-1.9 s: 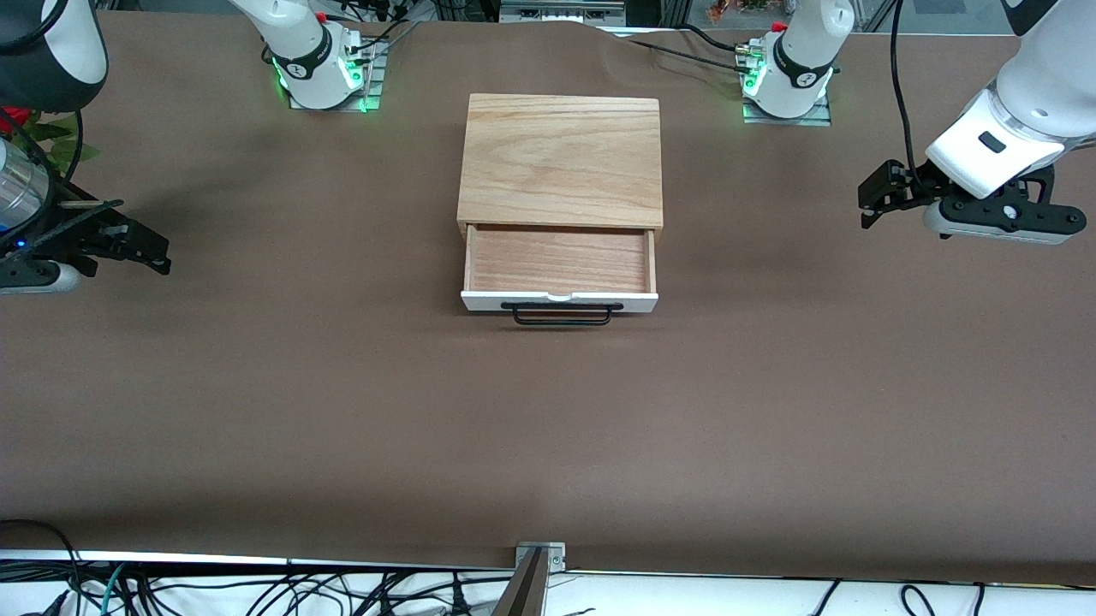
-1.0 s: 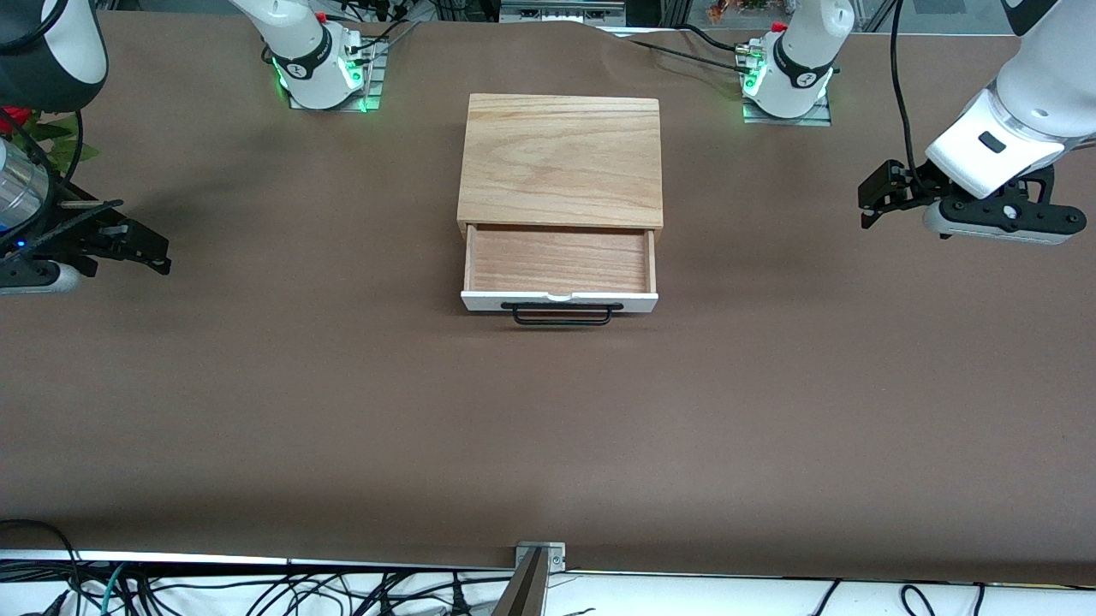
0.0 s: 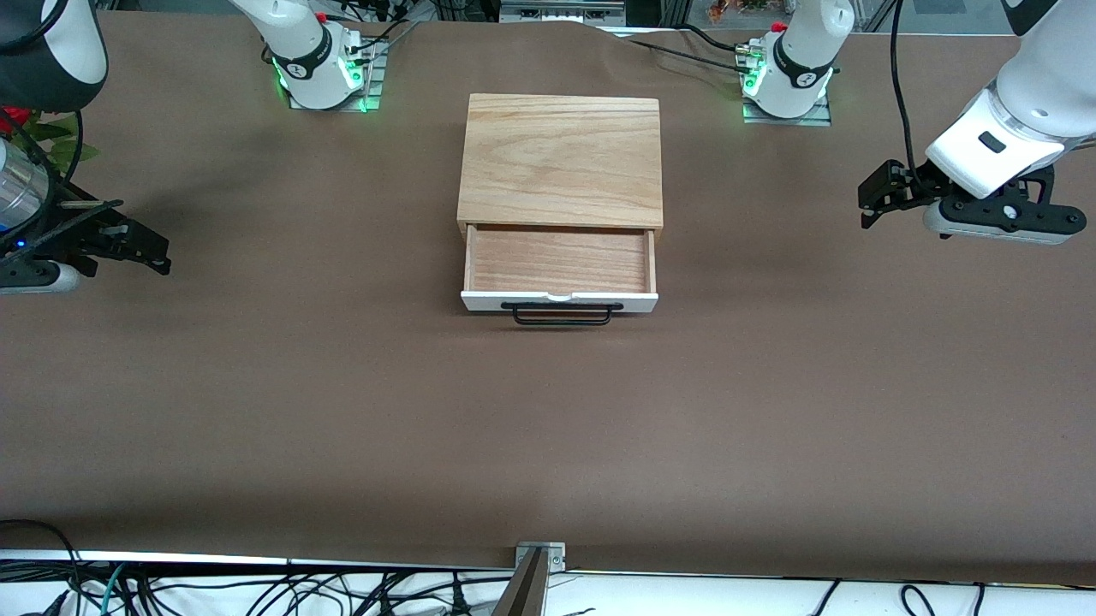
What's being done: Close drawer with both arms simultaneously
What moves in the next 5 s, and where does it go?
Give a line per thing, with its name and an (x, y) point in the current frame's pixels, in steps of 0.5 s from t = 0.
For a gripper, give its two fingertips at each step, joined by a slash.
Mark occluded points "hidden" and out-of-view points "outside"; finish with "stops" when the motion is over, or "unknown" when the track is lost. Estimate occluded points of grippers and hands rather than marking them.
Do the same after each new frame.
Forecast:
robot's left gripper: (865, 222)/(937, 231) (865, 222)/(937, 231) (865, 222)/(937, 231) (865, 222)/(936, 231) (846, 232)/(914, 241) (784, 274)/(844, 288) (656, 334)/(707, 350) (605, 328)/(650, 342) (596, 311)/(639, 326) (599, 303)/(641, 317) (599, 296)/(642, 310)
robot's right gripper: (98, 271)/(165, 269) (98, 271)/(165, 269) (98, 271)/(165, 269) (103, 273)/(169, 271) (186, 304)/(245, 296) (294, 326)/(347, 312) (360, 355)/(411, 337) (414, 372)/(462, 354) (448, 363)/(494, 344) (476, 347)/(519, 329) (478, 330)/(521, 311)

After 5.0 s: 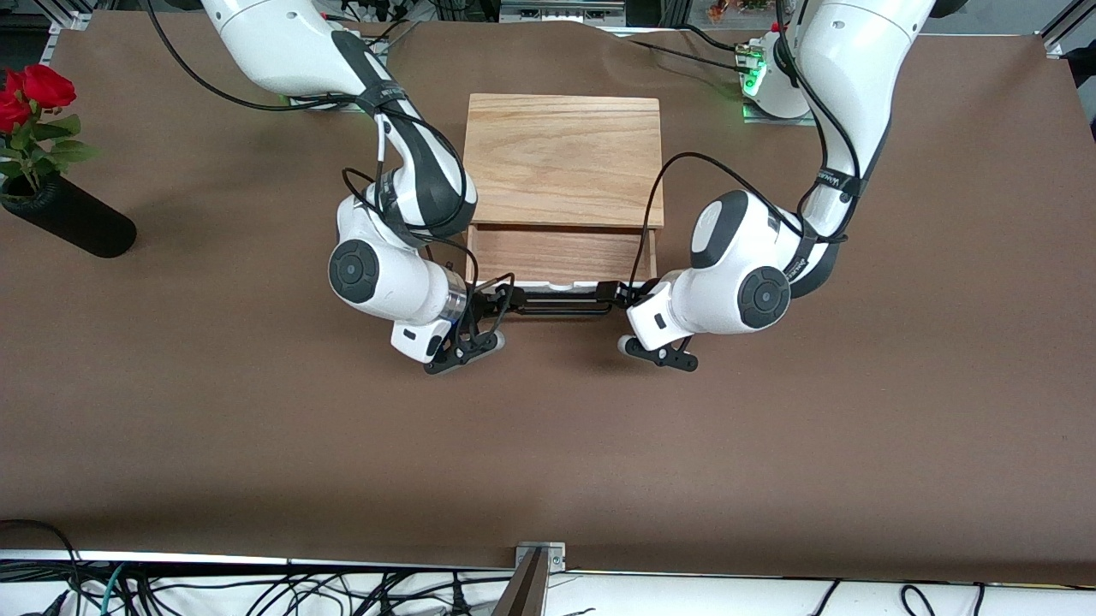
white-fronted wooden drawer: (560, 241) (560, 225) (560, 208) (560, 191) stops
robot's left gripper: (599, 296)/(642, 310) (599, 279)/(642, 293) (602, 257)/(644, 272) (609, 242)/(650, 257) (614, 242)/(656, 257) (672, 268)/(719, 285) (767, 281)/(827, 297) (853, 261)/(923, 270) (876, 244)/(945, 249) stops
robot's right gripper: (478, 329)/(521, 310) (498, 308)/(540, 288) (496, 283)/(537, 262) (491, 262)/(531, 241) (492, 256)/(531, 235) (500, 255)/(540, 232) (500, 281)/(542, 254) (413, 338)/(461, 316) (342, 363)/(391, 336) (153, 358)/(221, 338) (53, 302)/(129, 285)

